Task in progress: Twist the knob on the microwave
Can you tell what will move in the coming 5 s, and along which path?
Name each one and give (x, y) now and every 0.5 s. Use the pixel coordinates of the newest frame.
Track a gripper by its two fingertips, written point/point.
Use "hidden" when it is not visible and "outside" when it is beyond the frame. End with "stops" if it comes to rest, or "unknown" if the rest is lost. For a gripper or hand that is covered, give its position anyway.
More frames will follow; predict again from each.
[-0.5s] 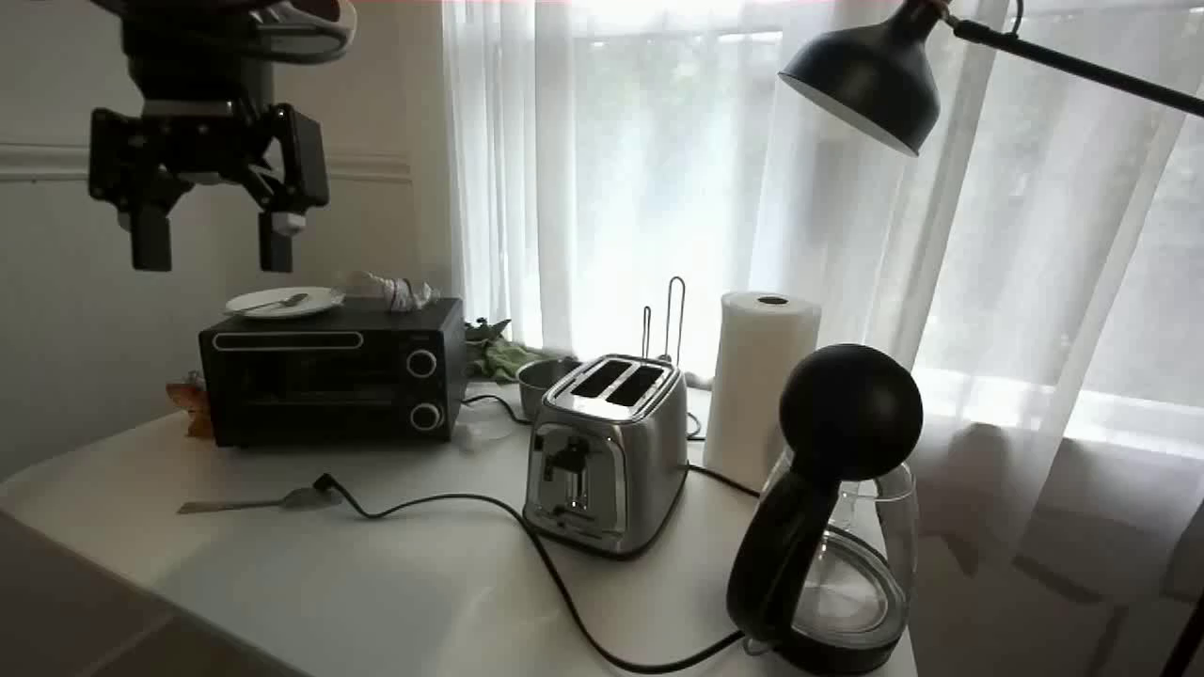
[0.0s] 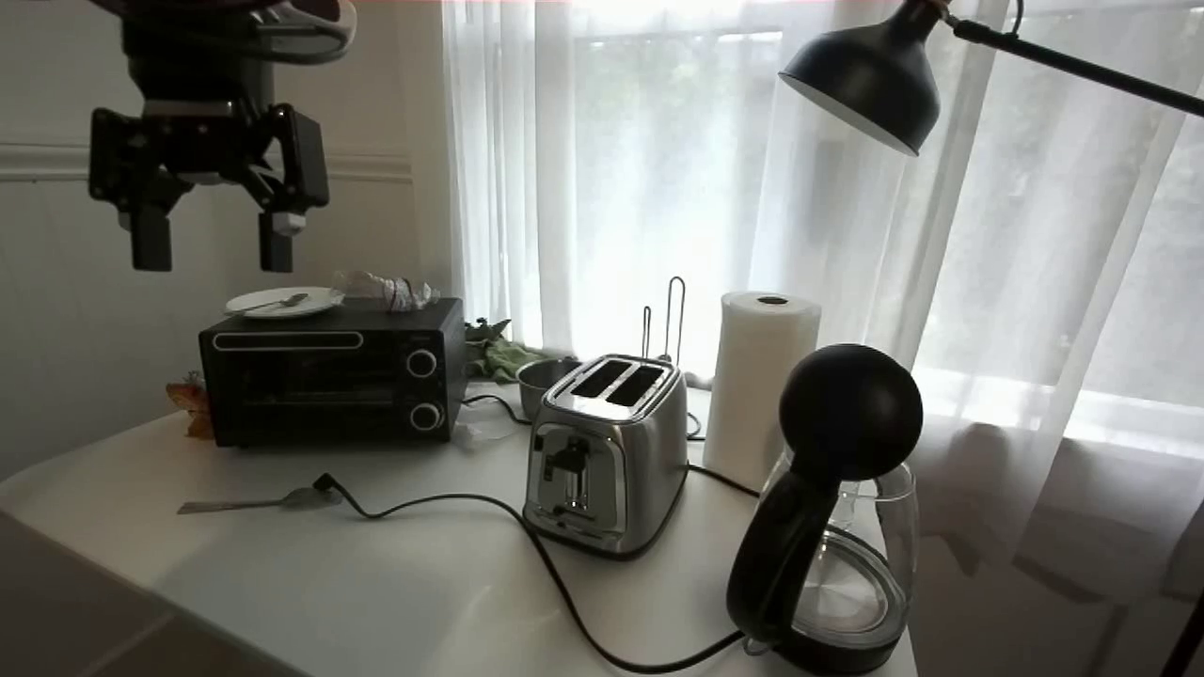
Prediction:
gripper: (277, 269)/(165, 269) (259, 296)/(153, 292) (307, 348)/(224, 342) (352, 390)/(284, 381) (388, 417)/(329, 405) (411, 419)/(356, 407) (411, 419)/(356, 407) (435, 417)/(381, 409) (437, 420)/(385, 414) (437, 413)/(397, 410) (439, 416)/(401, 414)

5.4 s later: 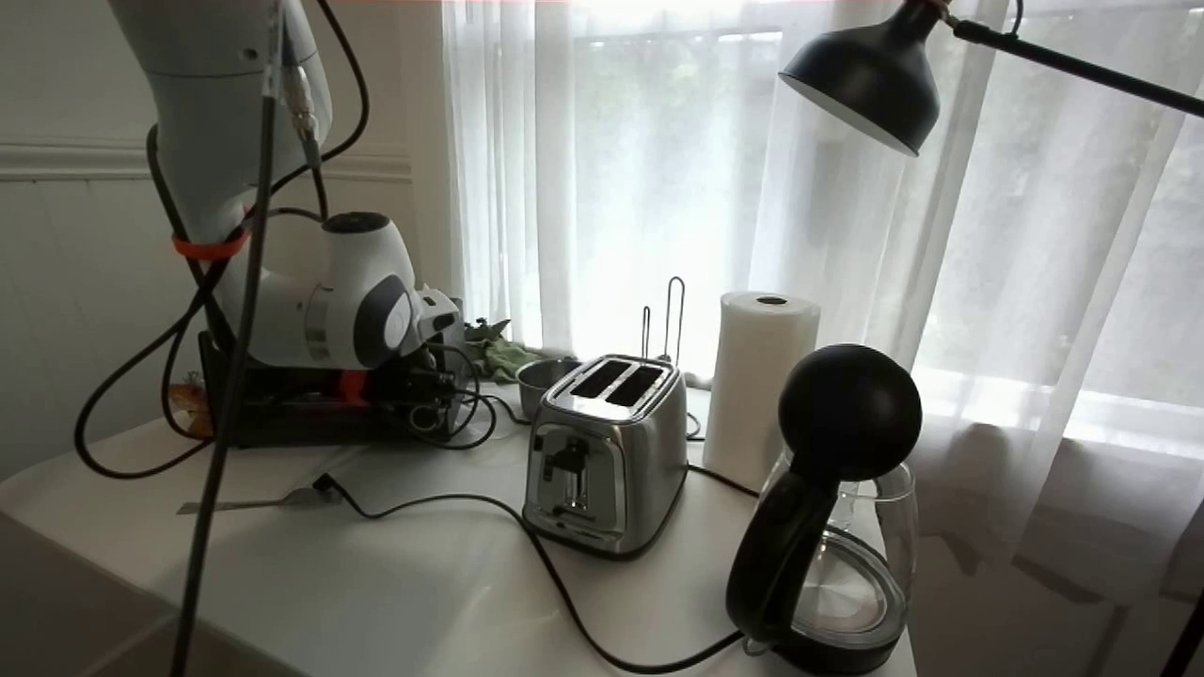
gripper: (436, 418)/(402, 416) (436, 418)/(410, 417) (436, 421)/(410, 416) (435, 425)/(411, 414) (433, 430)/(413, 413) (428, 433)/(414, 411) (421, 441)/(404, 407) (406, 438)/(374, 395) (416, 416)/(367, 386) (444, 363)/(384, 351) (469, 312)/(405, 316)

